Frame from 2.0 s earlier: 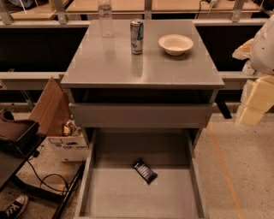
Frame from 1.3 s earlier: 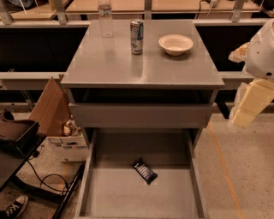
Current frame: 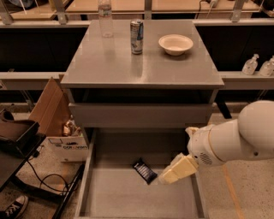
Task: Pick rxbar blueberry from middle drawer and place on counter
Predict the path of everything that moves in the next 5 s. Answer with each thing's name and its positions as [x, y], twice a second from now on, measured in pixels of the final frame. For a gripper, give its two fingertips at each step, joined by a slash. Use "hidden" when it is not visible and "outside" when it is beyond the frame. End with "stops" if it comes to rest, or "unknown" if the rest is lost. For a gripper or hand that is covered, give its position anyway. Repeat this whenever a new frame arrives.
white gripper with yellow fingers: [159, 181]/[187, 130] [154, 169]/[184, 123] [146, 169]/[176, 124] [131, 178]/[160, 138] [122, 180]/[149, 146] [121, 181]/[147, 149] [122, 182]/[147, 151] [124, 181]/[149, 152] [129, 180]/[153, 153] [131, 182]/[155, 156] [130, 184]/[154, 158]

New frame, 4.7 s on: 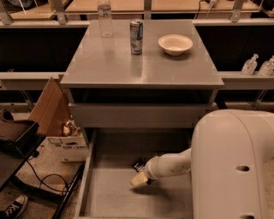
dark blue rxbar wrapper: [145, 172] [145, 172] [145, 171] [144, 171] [145, 170] [144, 163] [144, 141] [139, 117] [127, 89] [115, 61] [111, 47]
white gripper with yellow fingers: [131, 184]/[155, 157] [129, 184]/[153, 159] [130, 180]/[149, 161] [132, 175]/[144, 163] [133, 173]/[142, 165] [133, 164]/[139, 159] [132, 143]/[137, 137] [127, 118]/[132, 112] [114, 90]/[119, 84] [100, 62]/[106, 55] [95, 49]/[101, 42]

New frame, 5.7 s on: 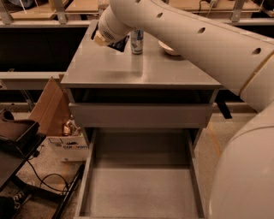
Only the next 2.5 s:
dark blue rxbar wrapper: [110, 38] [108, 42] [100, 53] [92, 64] stops
white gripper with yellow fingers: [95, 41]/[100, 35] [93, 45]/[101, 35] [90, 53]/[104, 29] [92, 57]/[113, 20] [109, 47]/[132, 12] [126, 36]/[151, 4]

